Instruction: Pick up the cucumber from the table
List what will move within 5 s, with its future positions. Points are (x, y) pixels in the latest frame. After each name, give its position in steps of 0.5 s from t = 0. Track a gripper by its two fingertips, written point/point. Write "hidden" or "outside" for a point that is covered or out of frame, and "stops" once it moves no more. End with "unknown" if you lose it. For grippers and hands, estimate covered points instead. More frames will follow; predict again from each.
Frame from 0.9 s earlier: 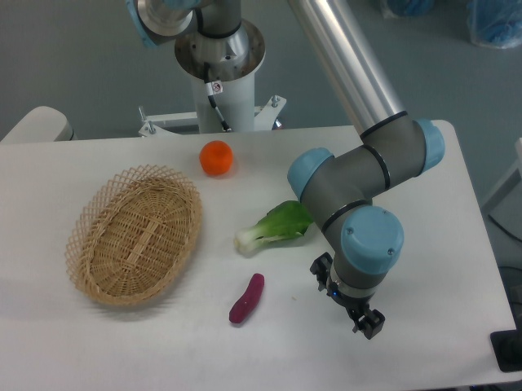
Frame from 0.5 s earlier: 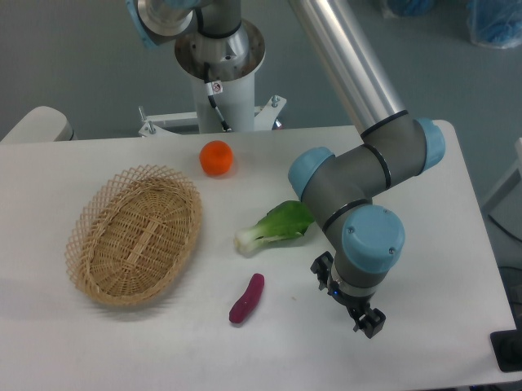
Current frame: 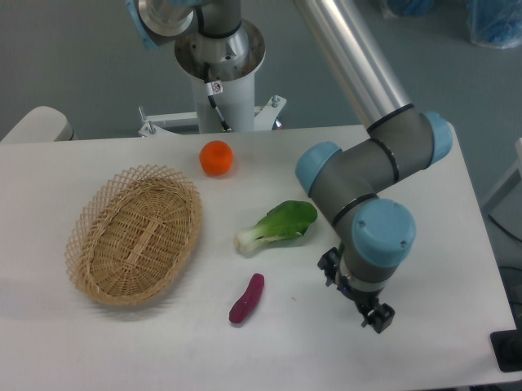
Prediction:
dark green cucumber: hidden (356, 231) (356, 231) (356, 230) (356, 230) (356, 230) (360, 232) (370, 239) (369, 263) (366, 280) (359, 285)
gripper: (364, 322)/(331, 285) (381, 292)/(348, 257) (380, 279)/(348, 247) (375, 269)/(344, 238) (368, 266)/(338, 236) (369, 257)/(344, 232) (360, 248)/(356, 244) (372, 258)/(368, 254) (370, 285)/(366, 282) (366, 301)/(362, 297) (355, 306)/(351, 302)

